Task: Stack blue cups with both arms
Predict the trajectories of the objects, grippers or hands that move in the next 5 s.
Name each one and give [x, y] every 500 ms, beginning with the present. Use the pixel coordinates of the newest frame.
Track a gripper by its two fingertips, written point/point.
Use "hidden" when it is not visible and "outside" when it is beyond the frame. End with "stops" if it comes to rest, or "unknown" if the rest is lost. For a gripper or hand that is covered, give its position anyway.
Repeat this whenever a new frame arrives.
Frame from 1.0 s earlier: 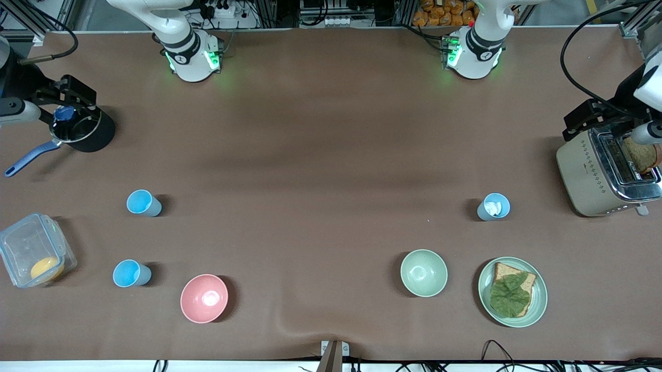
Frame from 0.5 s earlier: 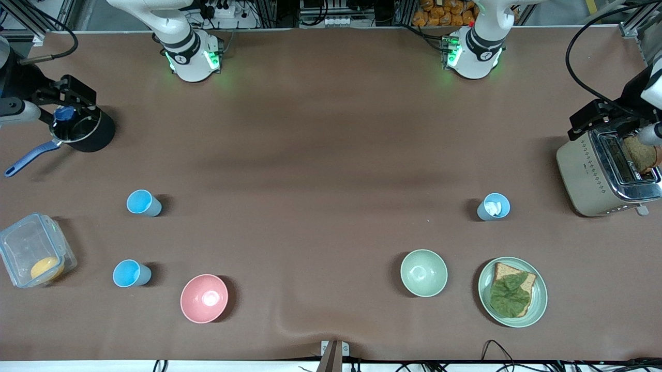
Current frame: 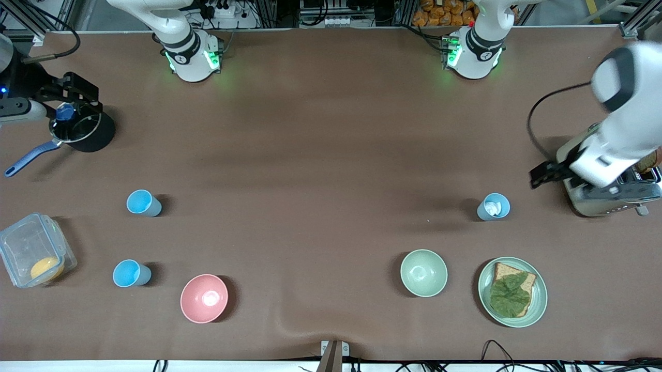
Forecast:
blue cup: [144, 203] [144, 203] [144, 203] [144, 203] [144, 203] [146, 201] [153, 196] [200, 189] [251, 181] [300, 170] [321, 170]
pale blue cup with white contents: [493, 207] [493, 207] [493, 207] [473, 213] [435, 212] [366, 194] [333, 185] [328, 182] stops
robot's left gripper: [533, 186]/[569, 185] [501, 202]/[529, 202] [502, 206]/[516, 206] [504, 208]/[505, 208] [443, 214]/[445, 214] [374, 191]/[375, 191] [341, 181]/[342, 180] [331, 173]/[337, 171] [344, 160]/[373, 150] [454, 174]/[493, 166] [543, 156]/[589, 150]
robot's right gripper: [58, 116]/[101, 110] [74, 147]/[108, 146] [89, 193]/[118, 194] [106, 205]/[135, 205] [120, 199]/[144, 199] [128, 202]/[130, 201] [138, 196]/[140, 196] [182, 186]/[184, 186] [238, 175]/[239, 176] [294, 162]/[295, 162] [316, 161]/[317, 162]

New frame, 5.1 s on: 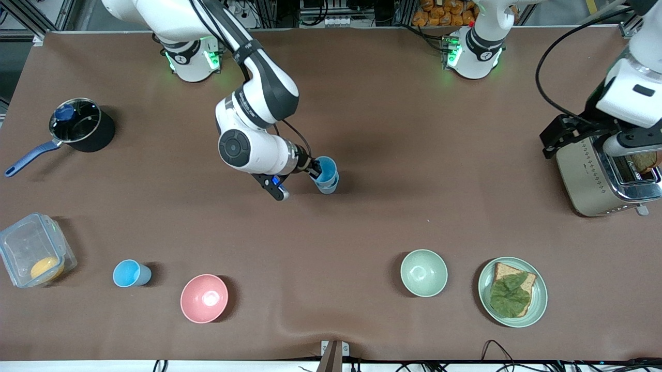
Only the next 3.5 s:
robot's left gripper: [547, 155]/[593, 149] [559, 148]/[605, 142] [560, 149]/[604, 143] [558, 150]/[602, 144] [559, 150]/[603, 144] [561, 150]/[605, 143] [572, 150]/[618, 144] [573, 151]/[618, 146]
robot's right gripper: [316, 162]/[317, 163] [318, 165]/[319, 166] [281, 165]/[298, 178] [170, 168]/[200, 177] [93, 155]/[130, 154] [49, 139]/[91, 134] [34, 126]/[76, 125] [34, 123]/[76, 122]

